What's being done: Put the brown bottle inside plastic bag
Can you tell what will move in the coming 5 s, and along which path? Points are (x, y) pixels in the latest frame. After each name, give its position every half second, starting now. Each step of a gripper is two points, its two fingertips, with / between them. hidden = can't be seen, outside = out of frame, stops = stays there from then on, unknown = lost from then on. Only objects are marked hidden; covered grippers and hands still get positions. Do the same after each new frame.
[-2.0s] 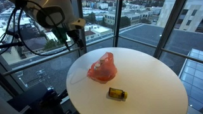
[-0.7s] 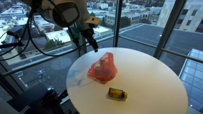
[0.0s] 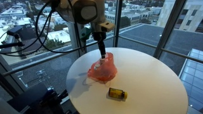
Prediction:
brown bottle with yellow cap: (118, 94) (118, 94) (118, 94) (118, 94) (118, 94) (118, 94) (118, 94) (117, 90) (115, 77) (107, 65) (99, 55)
gripper: (103, 58)/(101, 51) (111, 67)/(110, 59) (116, 76)/(116, 66) (117, 81)/(116, 71) (116, 95)/(117, 83) (116, 99)/(117, 87) (117, 99)/(118, 90) (118, 95)/(118, 89) (116, 81)/(115, 75) (109, 65)/(108, 60) (100, 58)/(98, 53)

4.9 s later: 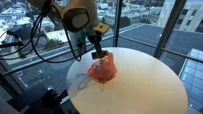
brown bottle with yellow cap: (100, 54) (94, 55) (94, 59) (100, 60) (106, 60) (111, 63) (110, 66) (109, 67) stops
gripper: (101, 58)/(100, 54) (95, 58)/(93, 54) (95, 62)/(93, 58) (100, 64)/(98, 59) (107, 64)/(105, 60) (112, 67)/(111, 62) (112, 70)/(111, 66) (112, 72)/(109, 66) (114, 69)/(110, 61) (113, 65)/(109, 58) (107, 61)/(104, 54)

